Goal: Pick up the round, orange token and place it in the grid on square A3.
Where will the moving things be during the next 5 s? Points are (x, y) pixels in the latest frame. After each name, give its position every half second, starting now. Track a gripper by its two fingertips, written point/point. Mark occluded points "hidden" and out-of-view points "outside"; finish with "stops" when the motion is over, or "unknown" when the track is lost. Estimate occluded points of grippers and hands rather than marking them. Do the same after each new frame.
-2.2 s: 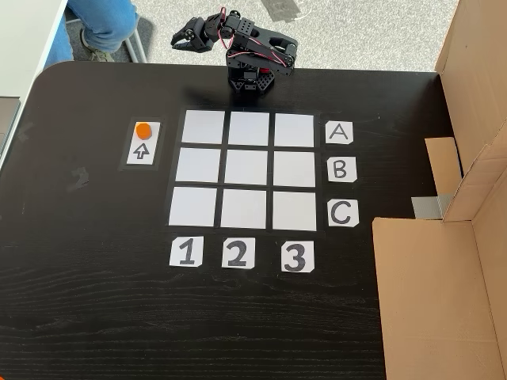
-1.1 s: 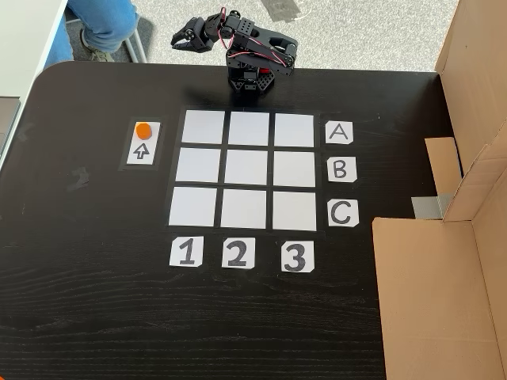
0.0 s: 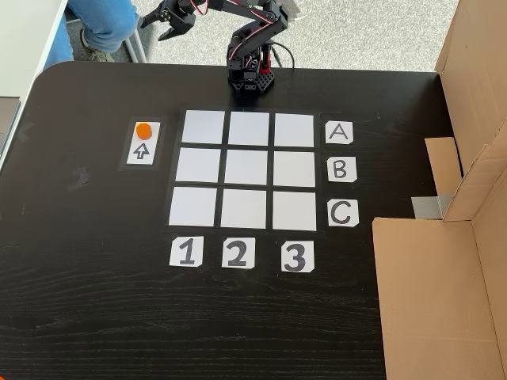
round orange token: (143, 131) (143, 131) (143, 131) (143, 131) (143, 131) (143, 131) (143, 131) (143, 131) (144, 130) (153, 124) (172, 113)
gripper: (157, 41)/(159, 29) (148, 48)/(148, 30) (156, 67)/(146, 45) (156, 80)/(143, 60) (154, 98)/(139, 79) (154, 111)/(138, 94) (150, 118)/(130, 103) (154, 124)/(132, 112) (157, 127)/(138, 118) (151, 128)/(143, 123) (153, 107)/(143, 103)

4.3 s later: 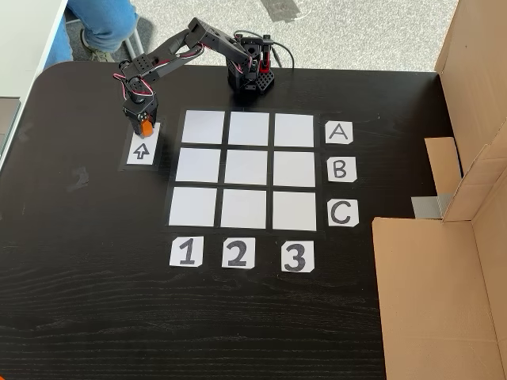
round orange token: (146, 128) (165, 117) (183, 106) (227, 104) (258, 107) (280, 104) (282, 112) (284, 118) stops
gripper: (156, 128)/(147, 124) (147, 115)/(139, 110) (175, 103)/(163, 100) (230, 104)/(220, 106) (257, 105)/(252, 111) (276, 100)/(275, 108) (278, 105)/(279, 114) (279, 112)/(279, 121) (278, 112)/(280, 131) (272, 108)/(273, 140) (256, 109)/(240, 136)

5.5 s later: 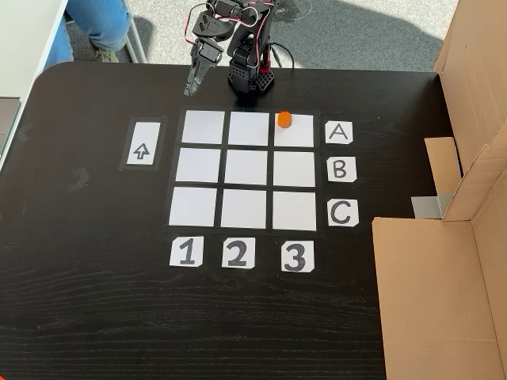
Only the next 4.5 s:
gripper: (197, 102)/(176, 93) (146, 40)/(146, 40) (154, 30)/(154, 30) (164, 41)/(164, 41) stops

